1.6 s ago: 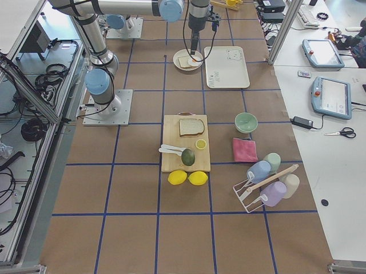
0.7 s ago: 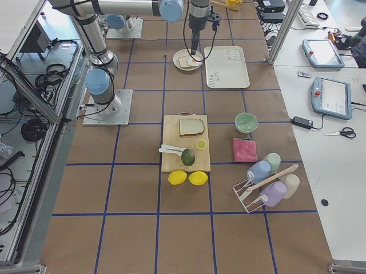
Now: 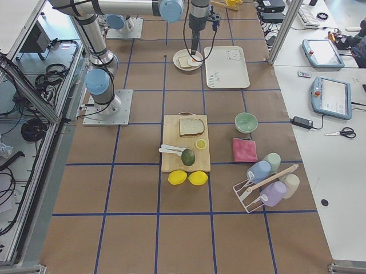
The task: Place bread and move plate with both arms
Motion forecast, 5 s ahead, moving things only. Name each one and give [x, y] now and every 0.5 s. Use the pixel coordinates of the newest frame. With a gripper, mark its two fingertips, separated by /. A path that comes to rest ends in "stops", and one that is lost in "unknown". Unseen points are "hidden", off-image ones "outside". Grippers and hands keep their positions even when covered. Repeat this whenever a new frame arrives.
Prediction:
robot's right gripper: [194, 43]/[193, 54] [194, 43]/[193, 54] [194, 43]/[193, 54] [194, 43]/[193, 54] [195, 45]/[194, 57] [198, 56]/[195, 68] [204, 70]/[200, 82] [205, 93]/[202, 105] [204, 107]/[201, 119] [203, 113]/[200, 124] [201, 116]/[199, 125]

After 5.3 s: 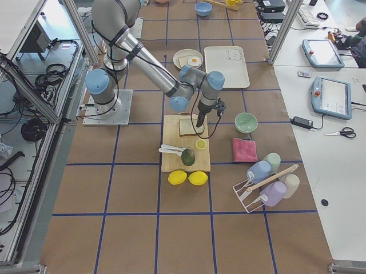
robot's right gripper: [200, 118]/[197, 126] [198, 120]/[197, 127] [196, 122]/[196, 123] [197, 120]/[197, 121] [198, 119]/[197, 120] [197, 114]/[195, 124] [196, 117]/[193, 126] [194, 118]/[191, 127] [192, 121]/[190, 127] [191, 123]/[190, 124] [191, 122]/[191, 123]

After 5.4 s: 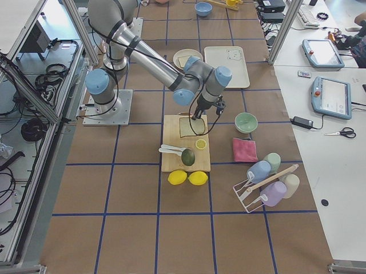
loose bread slice: [192, 127] [193, 102] [193, 78] [194, 58] [192, 57] stops
robot's left gripper: outside outside outside outside outside outside outside outside outside [198, 7]/[200, 14] [191, 32]/[193, 38]
robot's right gripper: [193, 118]/[193, 119] [199, 102]/[199, 103] [200, 70]/[200, 71] [194, 49]/[194, 50] [192, 46]/[192, 47] [191, 49]/[191, 50] [192, 49]/[192, 50] [199, 42]/[195, 50] [211, 42]/[208, 53] [204, 46]/[204, 56] [198, 44]/[198, 55]

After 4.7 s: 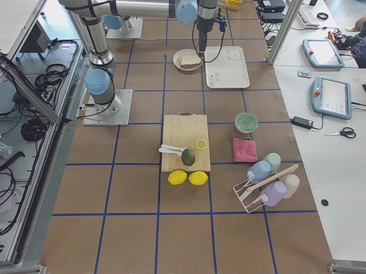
loose bread slice: [191, 59] [191, 59] [191, 59] [192, 59] [194, 59] [196, 58] [208, 53] [221, 46] [228, 49] [232, 57] [234, 61]
round cream plate: [188, 60] [188, 60] [188, 60] [189, 60] [191, 59] [193, 58] [204, 53] [217, 46] [225, 49] [229, 57] [230, 61]
bread slice with fried egg: [188, 62] [188, 62] [188, 62] [189, 61] [191, 61] [193, 61] [204, 55] [217, 49] [224, 52] [228, 59] [230, 63]
robot's left gripper: [196, 17]/[197, 24] [188, 37]/[190, 43] [188, 44]/[190, 50] [187, 50]/[188, 54] [186, 53]/[186, 53] [191, 49]/[191, 49] [197, 41]/[197, 42] [211, 33]/[211, 33] [223, 42]/[223, 42] [226, 50]/[226, 50] [225, 51]/[226, 52]

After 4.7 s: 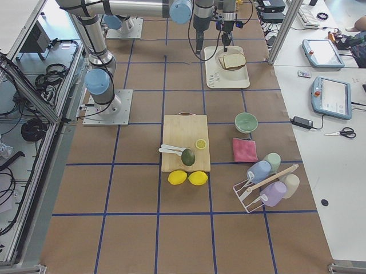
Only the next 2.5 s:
robot's left gripper: [226, 51]/[226, 51] [225, 52]/[225, 52] [225, 47]/[228, 49] [220, 22]/[223, 26] outside/[207, 0] outside

